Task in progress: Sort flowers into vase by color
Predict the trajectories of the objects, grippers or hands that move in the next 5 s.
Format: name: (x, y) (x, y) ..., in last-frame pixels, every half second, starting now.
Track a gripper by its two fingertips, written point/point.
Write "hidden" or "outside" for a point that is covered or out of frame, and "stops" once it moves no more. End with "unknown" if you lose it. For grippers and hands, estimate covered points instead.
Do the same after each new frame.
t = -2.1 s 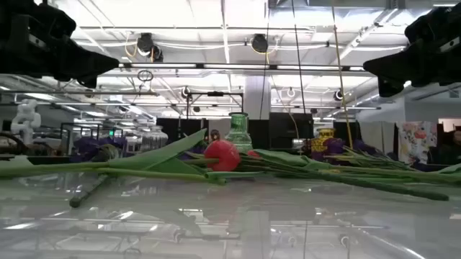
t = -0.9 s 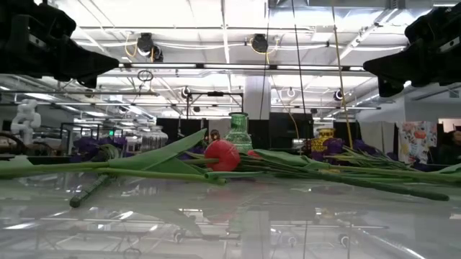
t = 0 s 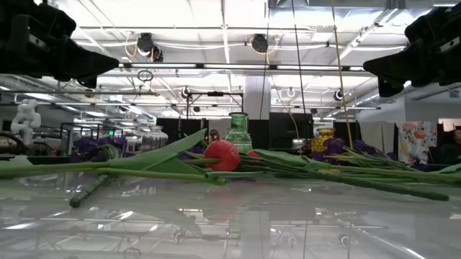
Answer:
robot's left gripper: (118, 66)/(117, 65) (118, 66)/(117, 65) (118, 66)/(117, 65) (118, 66)/(117, 65) (118, 66)/(117, 65) (118, 66)/(117, 65) (118, 36)/(117, 35) outside outside outside outside
robot's right gripper: (363, 68)/(363, 68) (363, 68)/(363, 68) (363, 68)/(363, 68) (363, 68)/(363, 68) (363, 68)/(363, 68) (363, 68)/(363, 68) (363, 68)/(363, 68) (363, 67)/(363, 67) (363, 67)/(363, 67) (372, 35)/(372, 35) (343, 14)/(343, 14)

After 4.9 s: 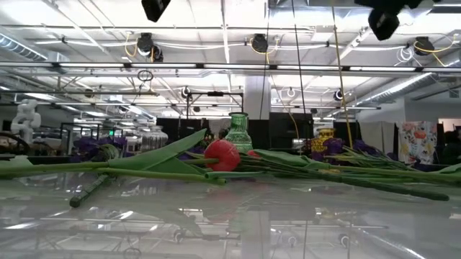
red tulip: (164, 158) (164, 158) (164, 158) (164, 158) (164, 158) (164, 160) (165, 139) (164, 46) (150, 10) (218, 12) (218, 13)
robot's left gripper: outside (206, 12)/(206, 9) (191, 40)/(191, 33) (158, 115)/(157, 102) (153, 155)/(152, 154) (153, 183)/(153, 184) (147, 177)/(147, 177) (192, 12)/(192, 10) outside outside outside
robot's right gripper: (351, 4)/(351, 4) (333, 44)/(333, 44) (348, 60)/(348, 60) (343, 63)/(343, 63) (329, 70)/(329, 70) (328, 70)/(328, 70) (329, 70)/(329, 70) (316, 56)/(316, 56) outside outside outside

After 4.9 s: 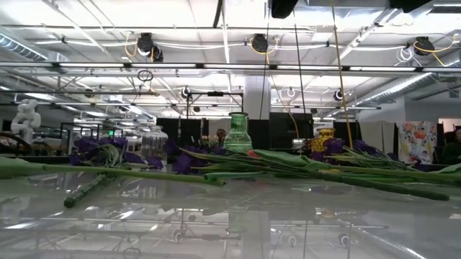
red tulip: (218, 13) (216, 15) (218, 17) hidden hidden (266, 4) (269, 5) (265, 8) (259, 11) (257, 12) (255, 14)

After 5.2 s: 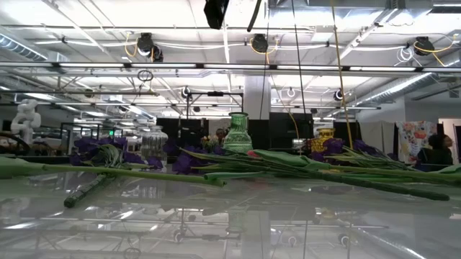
red tulip: (254, 15) (255, 17) (256, 24) (258, 31) (257, 36) (249, 34) (246, 34) (245, 35) (245, 36) (250, 37) (311, 32)
robot's left gripper: outside outside outside outside outside (261, 4)/outside (261, 14)/(263, 9) (263, 12)/(263, 11) (260, 19)/(260, 18) (255, 13)/(256, 9) (236, 9)/outside

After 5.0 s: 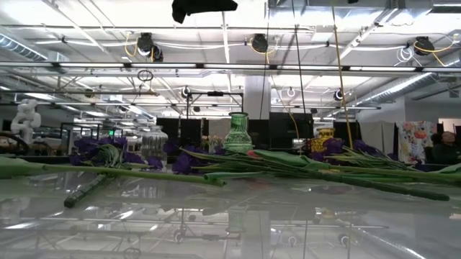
red tulip: (311, 32) (338, 43) (307, 43) (306, 45) (306, 47) (325, 49) (324, 58) (320, 72) (315, 91) (313, 96) (313, 96)
robot's left gripper: (236, 9)/outside outside outside (243, 2)/outside (241, 7)/outside (241, 9)/outside (241, 9)/outside (241, 9)/outside (241, 9)/outside (240, 13)/outside (241, 41)/(250, 27)
robot's right gripper: outside outside outside (299, 21)/(300, 21) (299, 46)/(299, 46) (322, 51)/(322, 51) (317, 59)/(317, 59) (314, 73)/(314, 73) (311, 93)/(315, 95) (328, 60)/(337, 69) (334, 19)/(331, 42)

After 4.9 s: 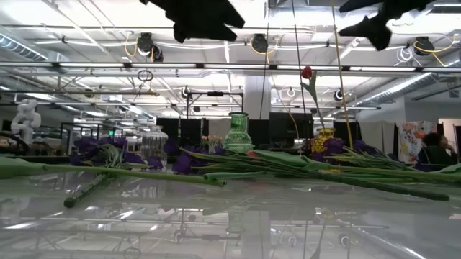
pinkish-red tulip: (324, 165) (324, 165) (323, 167) (322, 169) (319, 167) (341, 121) (379, 46) (373, 13) (341, 12) (329, 19) (318, 26)
long-stemmed purple iris: (277, 169) (277, 169) (272, 171) (258, 174) (256, 174) (254, 172) (252, 168) stops
purple iris: (364, 158) (364, 158) (364, 158) (364, 161) (352, 162) (349, 162) (352, 162) stops
robot's left gripper: (236, 39)/(244, 27) (257, 97)/(275, 78) (278, 149)/(305, 129) (255, 169)/(282, 156) (254, 169)/(281, 156) (265, 96)/(289, 70) outside outside outside outside outside
robot's right gripper: (337, 13)/(336, 35) (336, 67)/(330, 89) (339, 123)/(336, 141) (317, 166)/(318, 171) (315, 179)/(315, 179) (319, 126)/(319, 127) outside outside outside outside outside

